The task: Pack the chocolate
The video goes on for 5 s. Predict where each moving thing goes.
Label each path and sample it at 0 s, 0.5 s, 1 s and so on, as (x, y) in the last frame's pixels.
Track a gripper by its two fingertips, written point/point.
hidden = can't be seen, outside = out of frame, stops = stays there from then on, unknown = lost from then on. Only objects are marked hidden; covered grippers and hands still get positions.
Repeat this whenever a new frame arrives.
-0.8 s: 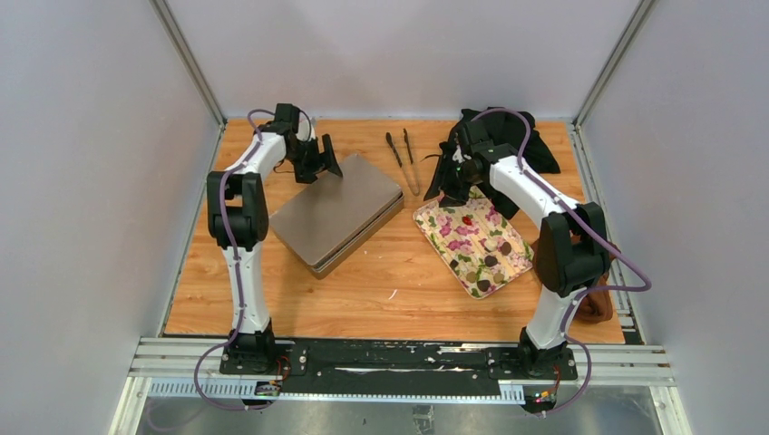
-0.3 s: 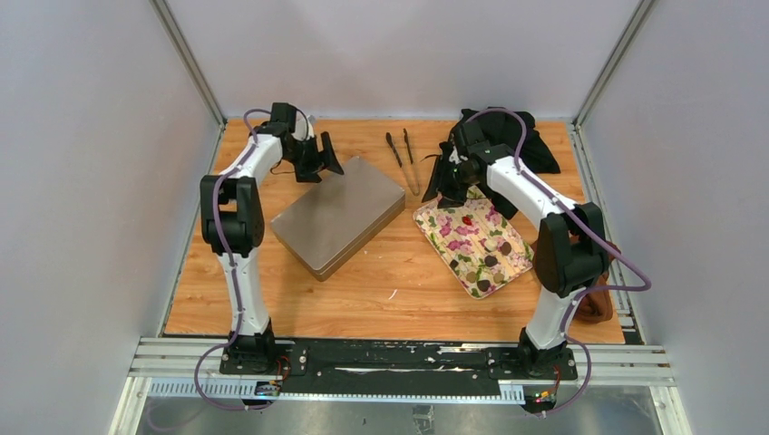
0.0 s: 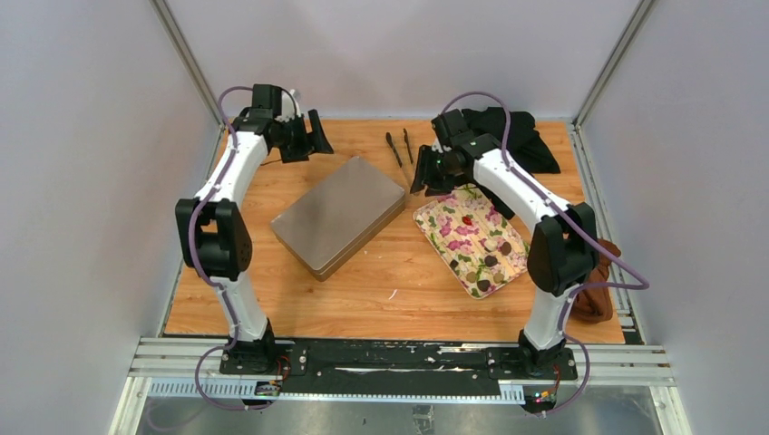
robot's left gripper: (309, 159)/(332, 151) (305, 199)/(327, 191) (309, 198)/(330, 190) (310, 197)/(331, 189) (295, 191)/(317, 183) (265, 193)/(287, 181) (262, 204)/(284, 192) (262, 209)/(285, 196) (266, 215)/(288, 202) (287, 225)/(300, 218) (313, 241)/(317, 239)
robot's right gripper: (412, 192)/(424, 194) (402, 186)/(402, 186) (399, 184)/(399, 184) (402, 191)/(402, 191) (358, 203)/(358, 203) (323, 241)/(323, 241) (317, 259)/(317, 259) (315, 234)/(315, 234) (324, 266)/(324, 266) (344, 217)/(344, 217) (372, 196)/(372, 196)

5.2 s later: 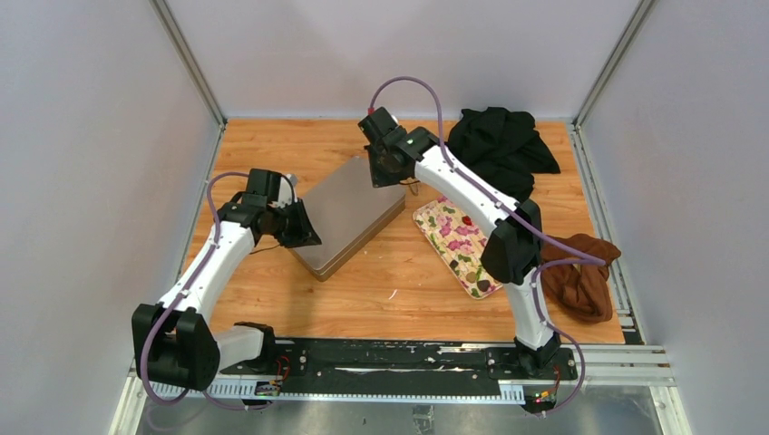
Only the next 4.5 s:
robot's left gripper: (318, 242)/(320, 241) (335, 257)/(335, 257) (327, 207)/(327, 207) (298, 208)/(298, 208) (282, 214)/(282, 214) (291, 224)/(291, 224) (273, 175)/(274, 175) (263, 188)/(278, 182) (253, 184)/(284, 174) (251, 178)/(282, 167)
robot's right gripper: (379, 185)/(379, 185) (397, 197)/(397, 197) (398, 168)/(398, 168) (357, 209)/(357, 209) (324, 254)/(324, 254) (322, 262)/(322, 262) (327, 221)/(327, 221) (396, 181)/(418, 176) (507, 153)/(544, 161) (546, 161)/(585, 174)

